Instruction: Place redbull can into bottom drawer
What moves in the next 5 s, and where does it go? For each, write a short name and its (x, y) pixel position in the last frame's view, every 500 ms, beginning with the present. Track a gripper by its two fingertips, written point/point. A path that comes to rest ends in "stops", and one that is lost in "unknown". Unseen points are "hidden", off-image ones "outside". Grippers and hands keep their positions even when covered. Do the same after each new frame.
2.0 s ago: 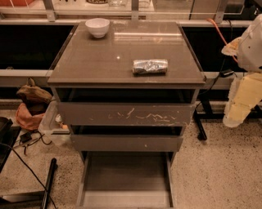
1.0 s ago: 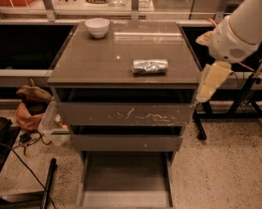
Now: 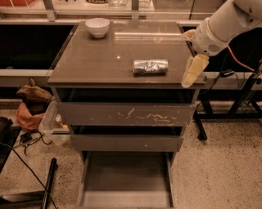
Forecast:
silver Red Bull can: (150, 67) (150, 67) (150, 67) (150, 67) (150, 67) (150, 66) (154, 64) (159, 64) (158, 81) (159, 96) (161, 110)
robot gripper with yellow fingers: (185, 86)/(182, 37) (173, 82)/(168, 36) (163, 81)/(158, 37) (161, 83)/(151, 43) (157, 82)/(148, 52) (153, 75)/(149, 56) (156, 72)/(154, 56) (159, 73)/(159, 56) (158, 90)/(157, 73) (159, 105)/(159, 87) (160, 120)/(160, 101)

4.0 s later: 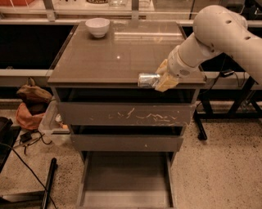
silver Red Bull can: (158, 81) (159, 96) (161, 110) (161, 124) (158, 136) (153, 145) (141, 153) (131, 161) (128, 164) (123, 171) (120, 175)
robot gripper with yellow fingers: (158, 90)/(157, 73) (159, 105)/(159, 87) (160, 120)/(160, 101) (160, 134)/(161, 114) (157, 145)/(158, 126) (153, 154)/(154, 136) (141, 162)/(142, 145) (131, 169)/(133, 154) (127, 172)/(130, 158) (123, 179)/(125, 165) (120, 183)/(123, 170)

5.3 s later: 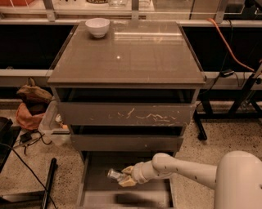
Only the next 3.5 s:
silver Red Bull can: (120, 177) (122, 182) (124, 187) (125, 191) stops
robot gripper with yellow fingers: (120, 184)/(122, 171) (121, 189)/(124, 176) (123, 193)/(125, 181) (124, 196)/(127, 184) (124, 197)/(127, 183) (125, 201)/(131, 179) (129, 203)/(138, 174) (133, 202)/(142, 172)

